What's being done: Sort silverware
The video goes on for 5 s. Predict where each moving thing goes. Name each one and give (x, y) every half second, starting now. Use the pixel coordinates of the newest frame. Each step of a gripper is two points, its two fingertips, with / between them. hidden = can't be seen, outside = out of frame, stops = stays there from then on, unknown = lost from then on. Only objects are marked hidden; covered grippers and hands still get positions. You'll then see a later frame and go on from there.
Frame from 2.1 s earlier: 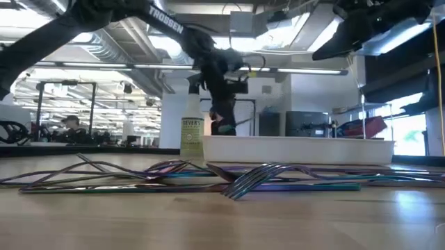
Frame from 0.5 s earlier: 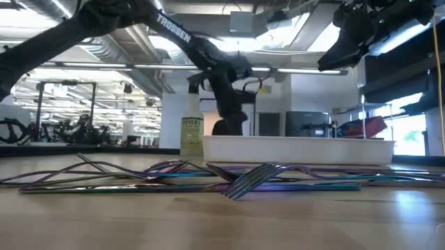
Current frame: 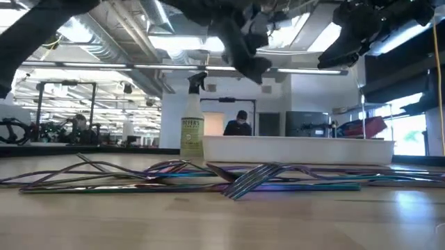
spray bottle with green label: (193, 118) (193, 118) (193, 118) (193, 118) (193, 118) (193, 118) (191, 118) (189, 117) (179, 114) (157, 101) (133, 97)
left gripper: (259, 85)/(262, 81) (207, 61)/(209, 58) (198, 70)/(201, 67) (191, 77)/(195, 75) (192, 82)/(199, 79) (192, 86)/(201, 83) (191, 86)/(197, 84) (188, 83)/(193, 82) (177, 79)/(183, 77) (155, 66)/(160, 65) (132, 64)/(137, 63)
right gripper: (318, 68)/(318, 60) (316, 65)/(318, 58) (314, 66)/(316, 60) (312, 68)/(314, 62) (310, 73)/(312, 67) (307, 78)/(309, 70) (307, 78)/(309, 70) (307, 78)/(309, 70) (306, 77)/(309, 71) (305, 76)/(307, 70) (304, 73)/(306, 68)

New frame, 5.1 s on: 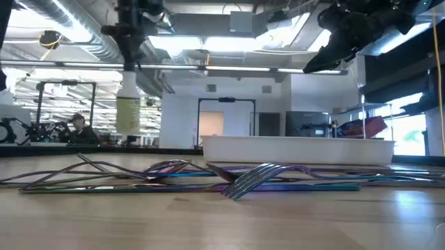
spray bottle with green label: (129, 97) (118, 98) (113, 110) (111, 116) stops
iridescent fork: (73, 176) (73, 176) (73, 176) (73, 176) (73, 176) (73, 176) (73, 176) (73, 176) (73, 176) (74, 175) (88, 159)
iridescent fork: (132, 173) (132, 173) (132, 173) (132, 173) (132, 173) (132, 173) (132, 173) (132, 173) (132, 173) (138, 173) (162, 172)
left gripper: (128, 65)/(133, 63) (118, 67)/(124, 66) (115, 77)/(121, 76) (113, 81)/(122, 81) (122, 58)/(134, 56) outside (165, 83)/(174, 74) (82, 119)/(92, 113) (41, 172)/(52, 167) (47, 182)/(55, 178) (87, 164)/(95, 159)
right gripper: (303, 73)/(305, 68) (304, 74)/(306, 69) (304, 74)/(306, 69) (305, 74)/(307, 70) (305, 75)/(307, 70) (305, 76)/(307, 69) (310, 69)/(295, 57) (281, 61)/(274, 55) (267, 78)/(265, 73) (266, 86)/(263, 81) (264, 80)/(261, 74)

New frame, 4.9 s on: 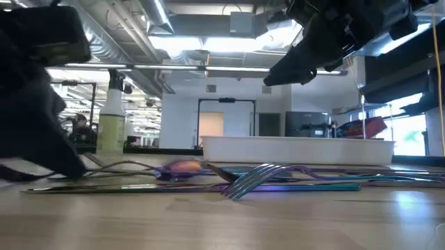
iridescent fork: (80, 172) (118, 104) (160, 49) (202, 38) (212, 43) (218, 47) (221, 48) (230, 46) (237, 56) (255, 69) (271, 89)
left gripper: (78, 178)/(86, 173) (122, 109)/(129, 105) (167, 54)/(173, 50) (207, 42)/(212, 38) (215, 48)/(220, 43) (216, 51)/(221, 47) (216, 52)/(220, 47) (218, 44)/(222, 38) (225, 17)/(230, 13) (233, 35)/(238, 31) (242, 67)/(248, 59)
right gripper: (266, 86)/(263, 81) (256, 57)/(255, 46) (247, 37)/(248, 21) (238, 43)/(242, 25) (227, 48)/(228, 31) (225, 53)/(225, 38) (228, 53)/(227, 44) (228, 53)/(228, 48) (235, 64)/(233, 61) (250, 69)/(249, 66) (270, 88)/(269, 85)

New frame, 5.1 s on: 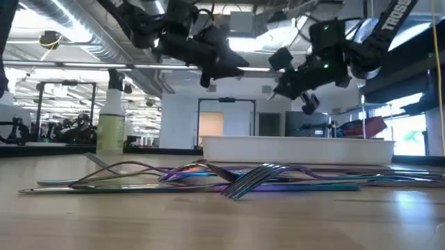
iridescent fork: (275, 93) (257, 109) (249, 115) (248, 118) (246, 124) (245, 127) (244, 127) (241, 129) (240, 128) (243, 129) hidden
left gripper: (244, 74)/(250, 65) (244, 98)/(249, 90) (243, 114)/(248, 108) (241, 121)/(245, 117) (238, 124)/(241, 122) (233, 121)/(235, 118) (227, 109)/(230, 106) (223, 95)/(226, 93) (220, 95)/(222, 92) stops
right gripper: (275, 93)/(273, 90) (258, 109)/(256, 106) (249, 115)/(248, 112) (247, 118)/(245, 115) (245, 125)/(244, 122) (244, 129)/(243, 125) (243, 131)/(240, 125) (239, 134)/(236, 126) (237, 131)/(234, 124) (241, 130)/(238, 123) (246, 131)/(241, 125)

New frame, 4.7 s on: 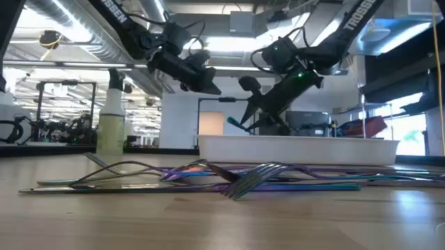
iridescent fork: (142, 169) (142, 169) (142, 169) (142, 169) (142, 169) (142, 169) (142, 169) (143, 148) (145, 114) (147, 79) (163, 65)
left gripper: (219, 95)/(222, 92) (217, 96)/(219, 93) (216, 100)/(219, 97) (216, 106)/(220, 101) (208, 118)/(213, 112) (189, 139)/(195, 134) (170, 160)/(176, 155) (162, 148)/(169, 143) (162, 113)/(168, 108) (161, 78)/(167, 74) (167, 65)/(172, 61)
right gripper: (245, 131)/(241, 124) (248, 132)/(242, 125) (250, 111)/(244, 106) (252, 85)/(248, 81) (253, 71)/(249, 68) (254, 76)/(249, 72) (254, 81)/(248, 76) (250, 78)/(245, 71) (243, 69)/(239, 60) (236, 61)/(234, 49) (214, 59)/(211, 48)

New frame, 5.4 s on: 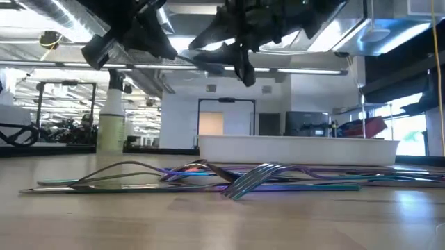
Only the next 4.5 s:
iridescent fork: (178, 57) (180, 56) (182, 56) (191, 58) (203, 45) (218, 22) (227, 19) (228, 19) (229, 23) (229, 23)
left gripper: (172, 59)/(177, 55) (175, 58)/(179, 53) (176, 58)/(181, 54) (183, 48)/(188, 43) (186, 35)/(192, 29) (188, 20)/(192, 13) (204, 28)/(210, 9) (222, 53)/(227, 26) (232, 48)/(231, 30) (231, 40)/(231, 35)
right gripper: (193, 58)/(188, 48) (188, 56)/(184, 47) (190, 61)/(187, 57) (190, 63)/(187, 58) (197, 49)/(195, 44) (210, 25)/(208, 21) (219, 23)/(218, 19) (221, 24)/(220, 21) (220, 33)/(219, 28) (220, 33)/(218, 28)

